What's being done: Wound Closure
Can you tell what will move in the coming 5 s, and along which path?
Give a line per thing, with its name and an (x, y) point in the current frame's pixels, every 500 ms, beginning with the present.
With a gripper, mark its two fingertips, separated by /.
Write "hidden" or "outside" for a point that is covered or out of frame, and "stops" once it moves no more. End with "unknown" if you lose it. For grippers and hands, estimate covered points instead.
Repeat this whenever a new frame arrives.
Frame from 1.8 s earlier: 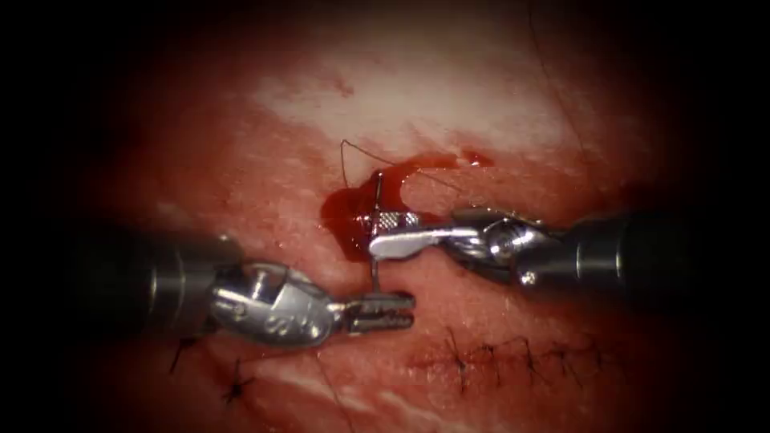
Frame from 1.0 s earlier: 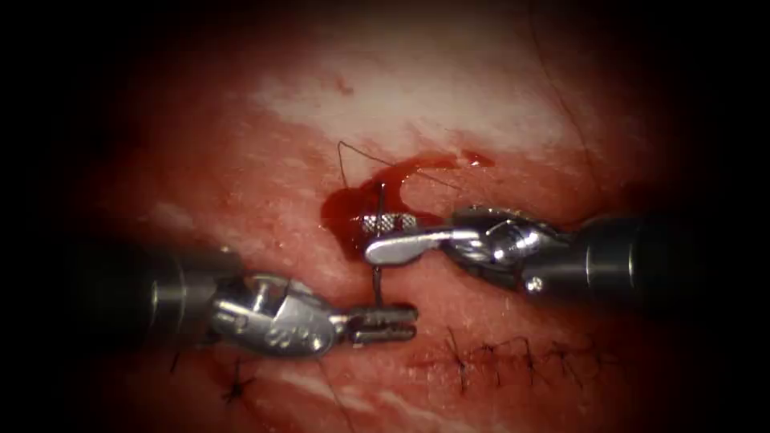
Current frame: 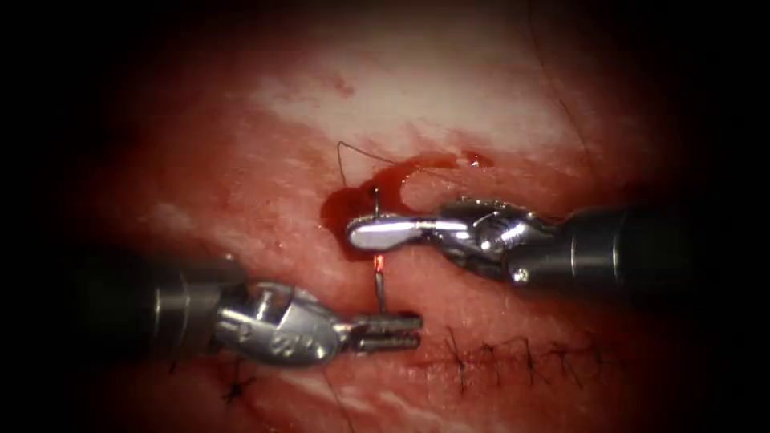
curved metal suture needle: (379, 257) (388, 251) (397, 244) (405, 237) (397, 236) (395, 239) (394, 239) (390, 237) (385, 212) (378, 199) (371, 193)
thin black suture thread: (387, 161) (387, 158) (386, 156) (385, 153) (402, 163) (446, 162) (453, 158) (463, 158) (457, 125) (392, 106) (369, 95)
left gripper: (422, 321)/(420, 340) (399, 293)/(398, 309) (376, 266)/(376, 278) (353, 238)/(354, 247) (360, 242)/(360, 251) (367, 229)/(366, 241) (368, 219)/(365, 228) (373, 216)/(367, 227) (345, 241)/(334, 257) (338, 248)/(326, 262) (336, 251)/(324, 264)
right gripper: (350, 229)/(350, 237) (363, 215)/(363, 224) (376, 201)/(375, 211) (389, 188)/(387, 198) (378, 188)/(376, 200) (376, 187)/(375, 200) (375, 186)/(373, 200) (371, 186)/(369, 200) (367, 160)/(365, 174) (362, 147)/(359, 161) (354, 143)/(350, 158)

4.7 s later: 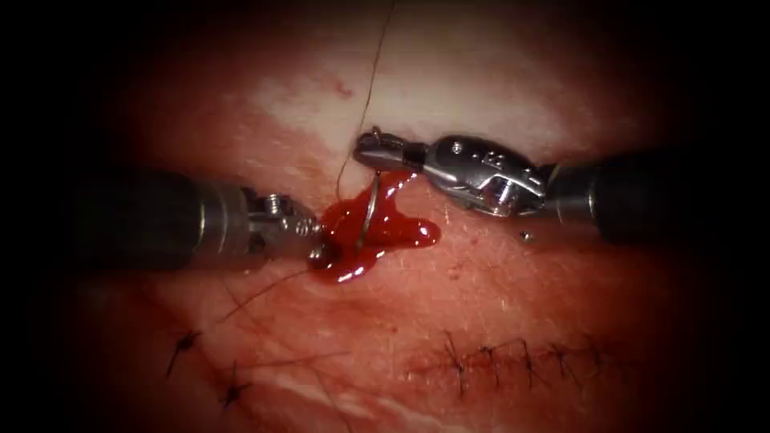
curved metal suture needle: (374, 190) (369, 195) (365, 199) (366, 198) (367, 196) (365, 190) (363, 193) (358, 204) (356, 214) (354, 218) (351, 225)
left gripper: (337, 249)/(325, 263) (335, 252)/(324, 265) (334, 257)/(323, 269) (337, 274)/(328, 287) (340, 292)/(333, 305) (341, 304)/(336, 318) stops
right gripper: (357, 140)/(354, 154) (351, 146)/(347, 161) (346, 149)/(341, 166) (344, 145)/(340, 162) (343, 141)/(338, 157) (338, 130)/(333, 147) (331, 137)/(326, 153) (324, 153)/(319, 169) (323, 164)/(318, 180) stops

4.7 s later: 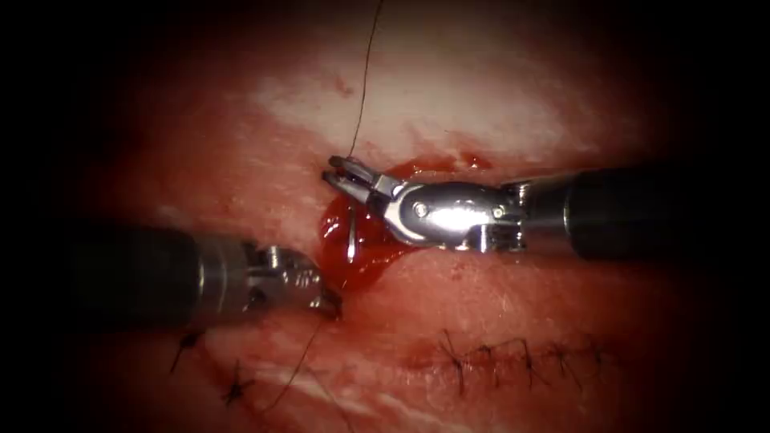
curved metal suture needle: (353, 219) (350, 228) (350, 238) (351, 247) (345, 259) (346, 262) (348, 301) (350, 293) (355, 264) (357, 254) (357, 251)
thin black suture thread: (362, 102) (363, 105) (363, 108) (363, 111) (360, 117) stops
left gripper: (342, 303)/(337, 316) (335, 302)/(330, 315) (331, 303)/(326, 316) (330, 304)/(324, 318) (328, 308)/(322, 320) (328, 308)/(322, 320) (329, 301)/(323, 313) (330, 293)/(324, 306) (335, 279)/(329, 307) (358, 280)/(351, 324) (385, 278)/(383, 325)
right gripper: (330, 160)/(324, 176) (326, 169)/(320, 185) (327, 180)/(321, 195) (331, 190)/(324, 206) (321, 206)/(313, 223) (322, 209)/(314, 226) (322, 255)/(317, 269) (334, 253)/(320, 286) (397, 231)/(379, 280) (442, 216)/(424, 265) (437, 216)/(417, 265)

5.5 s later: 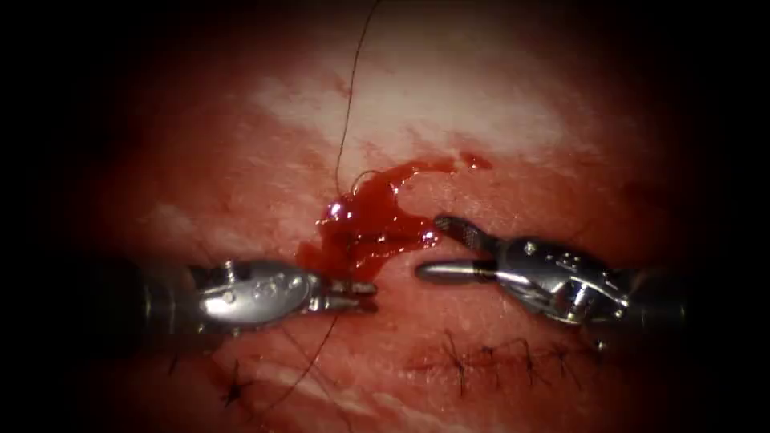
curved metal suture needle: (348, 255) (316, 307) (306, 307) (295, 315) (292, 331) (260, 287) (227, 243) (213, 214) (198, 186) (180, 172) (176, 179)
thin black suture thread: (348, 118) (344, 144) (343, 147) (351, 150) (351, 154) (323, 161) (295, 168) (289, 164) (283, 159) (277, 162) (278, 243)
left gripper: (377, 289)/(377, 307) (348, 344)/(344, 364) (325, 334)/(321, 356) (314, 357)/(310, 385) (313, 380)/(308, 408) (282, 334)/(279, 360) (251, 287)/(250, 313) (220, 253)/(220, 276) (189, 219)/(189, 239) (161, 200)/(164, 218) (150, 198)/(151, 215)
right gripper: (434, 221)/(416, 272) (403, 256)/(395, 314) (361, 259)/(351, 313) (361, 245)/(346, 293) (359, 231)/(343, 287) (344, 262)/(336, 295) (330, 293)/(328, 302) (336, 281)/(334, 290) (343, 269)/(341, 278) (342, 273)/(339, 281) (307, 338)/(304, 349)

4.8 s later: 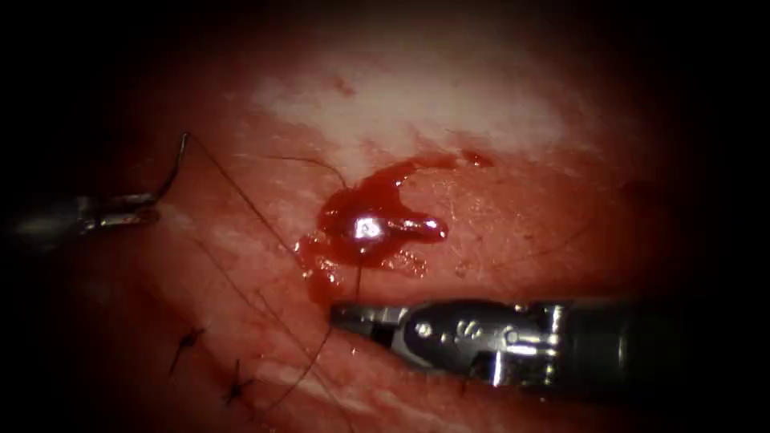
curved metal suture needle: (173, 172) (180, 190) (164, 189) (152, 189) (155, 189) stops
thin black suture thread: (279, 229) (277, 265) (283, 251) (292, 240) (307, 235) (322, 230) (318, 239) (309, 252) (301, 265) (294, 268) (289, 271)
left gripper: (156, 198)/(158, 216) (141, 198)/(141, 213) (124, 202)/(124, 216) (111, 206)/(111, 218) (115, 206)/(115, 218) (119, 206)/(119, 219) stops
right gripper: (333, 310)/(331, 320) (267, 380)/(265, 392) (322, 317)/(310, 359) (363, 271)/(345, 333) (351, 295)/(340, 333) (338, 319)/(334, 333) (339, 327)/(333, 356) (343, 330)/(333, 384) (348, 334)/(332, 413) (386, 264)/(369, 331) (368, 246)/(356, 297)

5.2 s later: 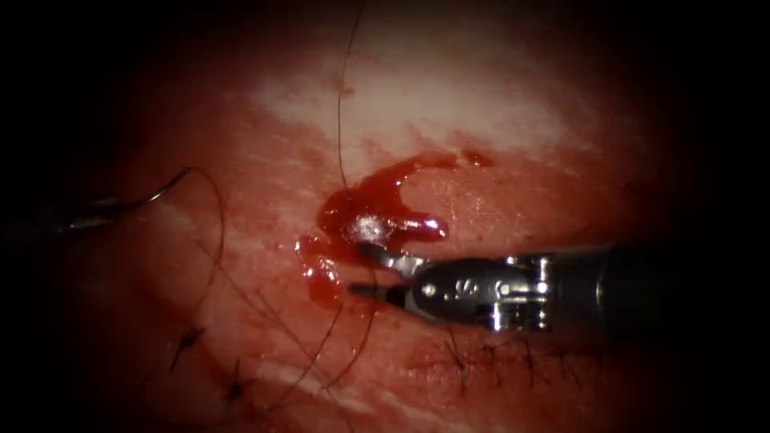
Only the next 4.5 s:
curved metal suture needle: (161, 189) (161, 189) (163, 189) (169, 172) (176, 164) (181, 171) (186, 178) (187, 166) (187, 154) (188, 144)
thin black suture thread: (289, 271) (289, 277) (272, 290) (261, 291) (259, 290) (259, 292) (259, 295) (254, 295) (250, 295) (247, 295)
left gripper: (123, 206)/(123, 219) (123, 206)/(123, 219) (124, 206)/(124, 219) (133, 185)/(133, 198) (141, 176)/(142, 188) (147, 182)/(147, 195) (152, 188)/(153, 202) (140, 173)/(148, 210) (129, 158)/(143, 218) (120, 147)/(140, 224)
right gripper: (357, 248)/(349, 290) (350, 319)/(348, 328) (344, 331)/(340, 358) (420, 296)/(408, 352) (435, 245)/(421, 302) (371, 204)/(363, 237) (308, 164)/(306, 172) (332, 145)/(319, 169) (356, 126)/(333, 167) (375, 111)/(344, 165)

